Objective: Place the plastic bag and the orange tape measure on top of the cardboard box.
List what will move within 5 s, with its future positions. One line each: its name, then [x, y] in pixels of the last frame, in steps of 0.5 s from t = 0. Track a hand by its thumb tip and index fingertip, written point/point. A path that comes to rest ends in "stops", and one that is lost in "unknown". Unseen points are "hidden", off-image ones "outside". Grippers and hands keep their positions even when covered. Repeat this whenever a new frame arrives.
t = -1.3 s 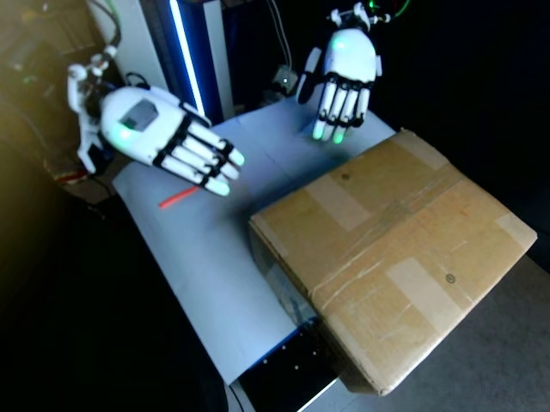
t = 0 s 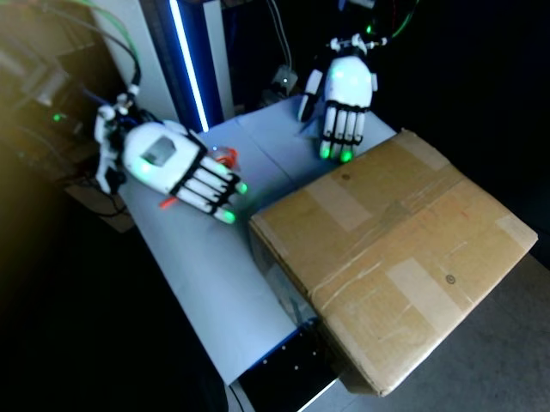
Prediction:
orange tape measure: [219, 161] [219, 161] [219, 161] [216, 147] [213, 136] [219, 145] [288, 161] [336, 178] [366, 194] [370, 208] [367, 202]
white plastic bag: [327, 130] [331, 132] [335, 133] [346, 120] [370, 90] [410, 67] [456, 73] [456, 126] [448, 183] [453, 217] [459, 226]
left robot hand: [206, 150]/[242, 188] [208, 152]/[239, 185] [209, 154]/[236, 183] [207, 142]/[229, 167] [203, 130]/[224, 157] [208, 139]/[230, 168] [276, 154]/[304, 183] [324, 169]/[360, 195] [356, 183]/[397, 207] [365, 187]/[414, 210] [380, 163]/[466, 185]
right robot hand: [302, 119]/[325, 154] [313, 126]/[328, 153] [324, 133]/[332, 151] [335, 117]/[345, 132] [355, 84]/[371, 99] [392, 57]/[407, 73] [429, 52]/[447, 80] [428, 104]/[447, 135] [418, 158]/[439, 192] [418, 173]/[441, 219] [418, 166]/[444, 214]

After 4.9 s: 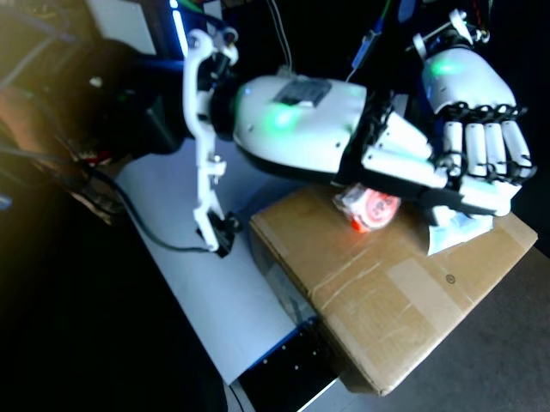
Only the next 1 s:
orange tape measure: [370, 204] [358, 192] [358, 192]
left robot hand: [378, 166]/[460, 191] [387, 153]/[492, 163] [365, 96]/[471, 88]
right robot hand: [418, 170]/[443, 218] [414, 150]/[448, 197] [411, 73]/[475, 107]

